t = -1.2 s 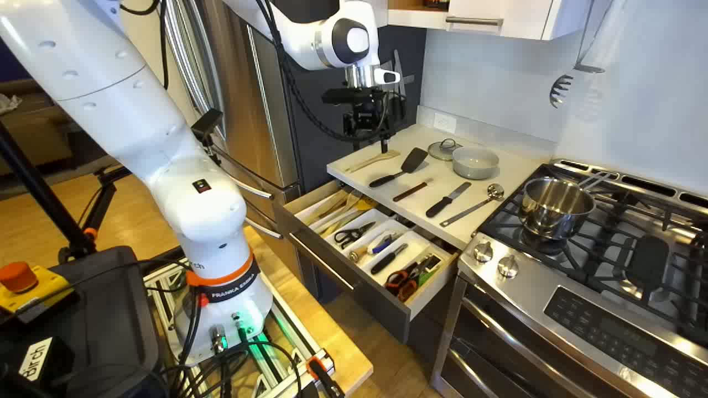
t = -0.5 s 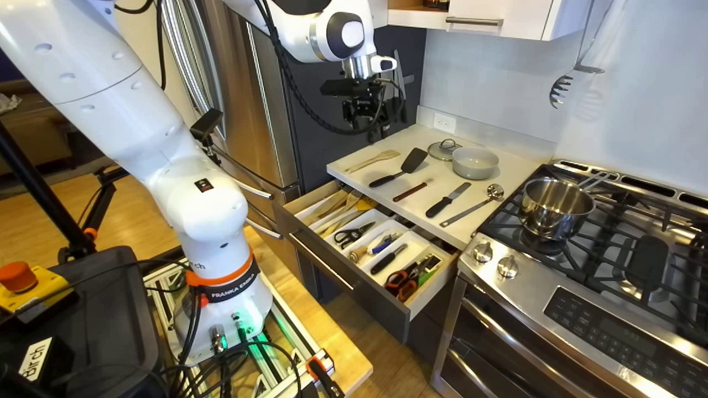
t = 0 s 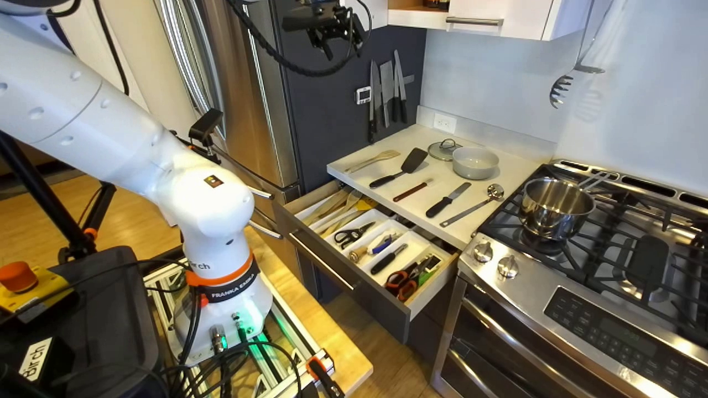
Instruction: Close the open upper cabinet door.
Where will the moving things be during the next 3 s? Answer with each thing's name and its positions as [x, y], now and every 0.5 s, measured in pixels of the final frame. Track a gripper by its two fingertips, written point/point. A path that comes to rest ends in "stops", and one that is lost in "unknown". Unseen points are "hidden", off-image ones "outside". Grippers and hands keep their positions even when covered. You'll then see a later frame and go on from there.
white cabinet door: [364, 13] [364, 13] [364, 13] [364, 13] [364, 13] [370, 13] [392, 12]
black robot gripper: [330, 60]/[358, 56] [327, 31]/[358, 26] outside outside outside outside outside

